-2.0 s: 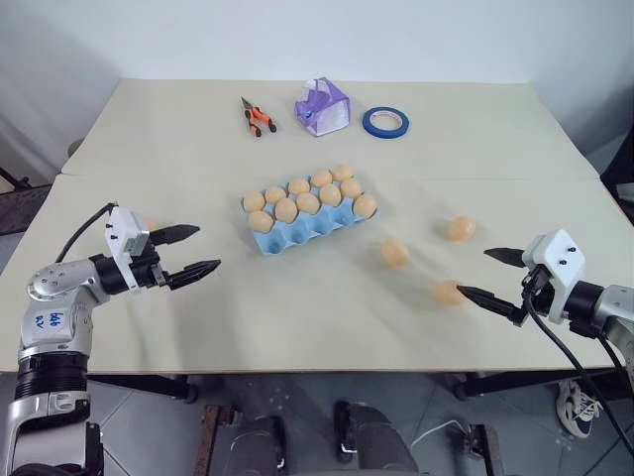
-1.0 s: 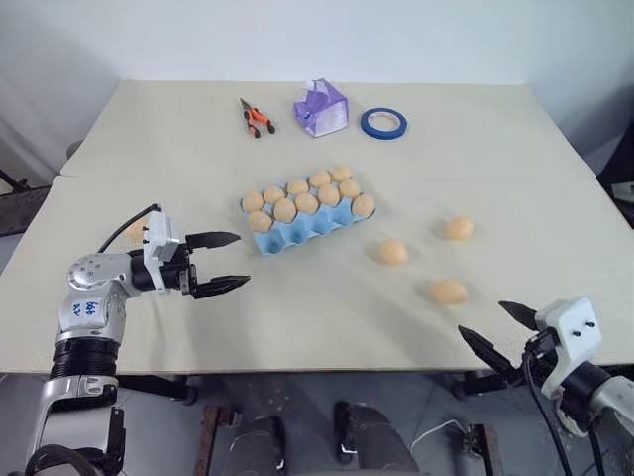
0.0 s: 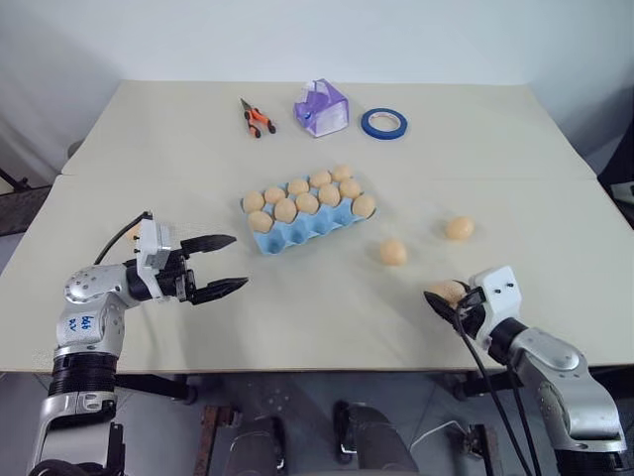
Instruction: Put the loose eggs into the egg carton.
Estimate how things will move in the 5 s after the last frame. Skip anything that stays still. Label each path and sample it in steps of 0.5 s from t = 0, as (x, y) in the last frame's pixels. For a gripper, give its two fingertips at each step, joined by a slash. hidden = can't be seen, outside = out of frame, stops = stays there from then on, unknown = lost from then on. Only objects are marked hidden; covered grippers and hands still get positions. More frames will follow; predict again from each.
brown egg: (447, 293) (395, 204) (342, 200) (336, 210) (338, 213) (341, 213) (340, 212) (343, 213) (336, 212) hidden hidden
brown egg: (393, 252) (394, 252) (388, 252) (384, 252) (389, 253) (392, 252) (391, 252) (389, 242) (353, 198) (321, 203) (312, 219)
left gripper: (237, 239)/(249, 280) (236, 230)/(251, 269) (227, 233)/(246, 272) (224, 229)/(245, 267) (227, 230)/(247, 268) (222, 230)/(241, 267) (218, 222)/(237, 258) (214, 223)/(235, 260) (209, 222)/(232, 259) (206, 225)/(229, 262) (202, 230)/(226, 267)
right gripper: (452, 281)/(423, 291) (405, 193)/(375, 207) (352, 190)/(326, 203) (338, 179)/(307, 203) (390, 203)/(361, 231) (465, 255)/(432, 284) (453, 240)/(418, 266) (399, 223)/(369, 240) (358, 184)/(332, 198) (316, 185)/(294, 203) (341, 194)/(310, 220)

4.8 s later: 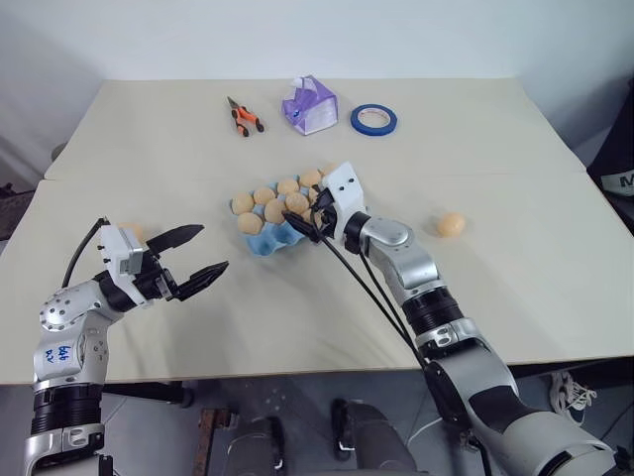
brown egg: (451, 225) (454, 225) (455, 226) (457, 227) (457, 226) (396, 219) (335, 213) (289, 212) (279, 230) (280, 231) (286, 231)
left gripper: (204, 226)/(229, 262) (200, 236)/(222, 276) (203, 244)/(221, 286) (209, 244)/(224, 288) (211, 242)/(228, 284) (210, 241)/(228, 283) (208, 241)/(229, 281) (203, 243)/(226, 283) (197, 241)/(222, 281) (166, 239)/(201, 270) (136, 233)/(176, 254)
right gripper: (313, 185)/(281, 211) (382, 206)/(354, 234) (464, 222)/(428, 246) (519, 216)/(477, 231) (470, 207)/(436, 213) (401, 202)/(374, 211) (333, 197)/(312, 208) (278, 196)/(263, 209) (276, 183)/(246, 210) (349, 202)/(324, 234) (377, 208)/(354, 242)

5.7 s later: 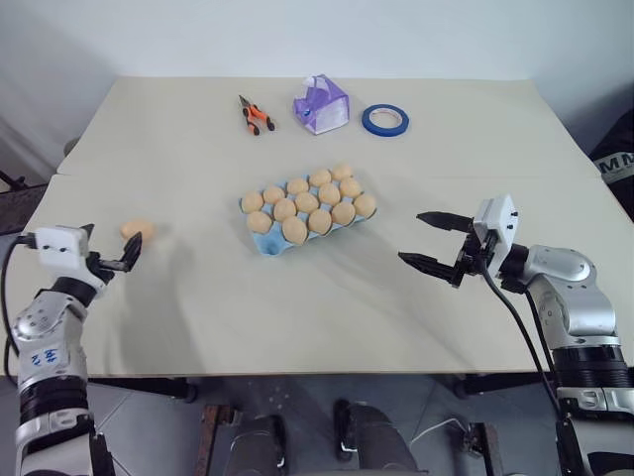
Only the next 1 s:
brown egg: (138, 230) (140, 233) (228, 206)
left gripper: (93, 224)/(141, 232) (122, 223)/(161, 227) (232, 194)/(248, 211)

